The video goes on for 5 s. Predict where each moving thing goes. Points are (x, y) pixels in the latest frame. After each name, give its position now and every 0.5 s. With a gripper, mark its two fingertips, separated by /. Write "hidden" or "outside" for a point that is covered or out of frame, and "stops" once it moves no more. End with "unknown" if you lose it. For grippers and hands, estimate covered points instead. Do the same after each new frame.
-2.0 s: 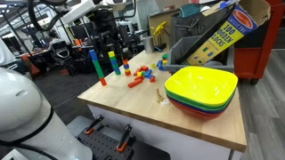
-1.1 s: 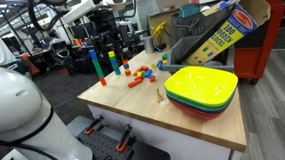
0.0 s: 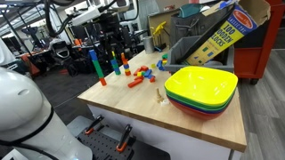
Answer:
gripper: (128, 58)/(113, 60) (134, 59)/(122, 58) (145, 60)/(133, 58) (154, 65)/(143, 64) (156, 65)/(145, 64) (156, 65)/(145, 64) (148, 65)/(138, 64) (146, 57)/(135, 58) (157, 53)/(146, 55) (162, 60)/(150, 63) (165, 62)/(153, 65)

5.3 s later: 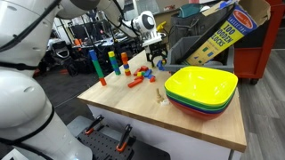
blue cylinder block: (159, 64) (159, 65) (159, 65) (159, 66) (159, 63) (158, 62) (156, 61) (152, 60) (148, 61) (144, 62) (139, 64)
gripper: (166, 64)/(154, 67) (164, 67)/(153, 69) (161, 69)/(156, 70) (161, 69)/(157, 70) (164, 66)/(159, 67) (162, 62)/(157, 64) (159, 62)/(154, 65) (156, 61)/(150, 64) (153, 61)/(147, 64) (147, 63)/(141, 65) (142, 64)/(136, 67)

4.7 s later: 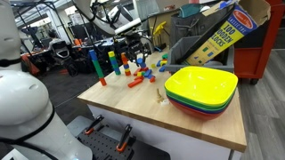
blue cylinder block: (141, 63) (137, 66) (133, 71) (130, 75) (130, 79) (130, 81) (129, 83) (129, 84) (129, 87) (128, 93) (128, 94)
gripper: (145, 63)/(139, 66) (140, 66)/(134, 68) (134, 73)/(128, 75) (129, 75)/(124, 76) (130, 79)/(125, 80) (130, 82)/(125, 83) (129, 83)/(124, 84) (128, 85)/(123, 86) (127, 86)/(123, 86) (128, 85)/(120, 85) (133, 80)/(121, 80)

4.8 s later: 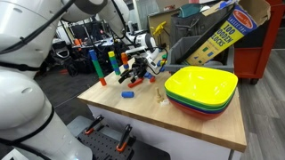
blue cylinder block: (128, 95) (128, 94) (128, 94) (128, 94) (128, 94) (128, 94) (128, 94) (128, 94) (130, 91) (135, 82) (141, 73)
gripper: (131, 83)/(120, 83) (137, 75)/(125, 75) (139, 75)/(128, 73) (139, 83)/(132, 77) (141, 87)/(138, 81) (137, 92)/(139, 86) (133, 95)/(136, 89) (131, 96)/(134, 92) (132, 95)/(134, 93) (139, 85)/(140, 83) (145, 69)/(145, 68)

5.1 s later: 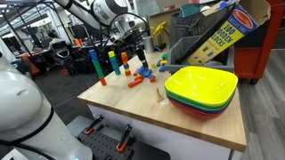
blue cylinder block: (142, 70) (146, 72) (148, 76) (149, 77) (151, 77) (148, 80) (140, 81) stops
gripper: (147, 67)/(146, 66) (150, 67)/(150, 66) (152, 73)/(151, 72) (153, 74)/(152, 73) (154, 73)/(154, 72) (151, 77)/(151, 75) (142, 78)/(142, 76) stops

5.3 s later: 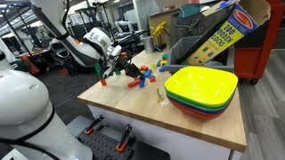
gripper: (143, 79)/(143, 77) (142, 81)/(143, 77) (137, 84)/(139, 77) (139, 81)/(140, 74) (131, 81)/(131, 74) (131, 75)/(129, 69) (136, 67)/(127, 63) (137, 65)/(124, 63) (136, 65)/(123, 64) (137, 69)/(124, 68) (144, 70)/(132, 69)

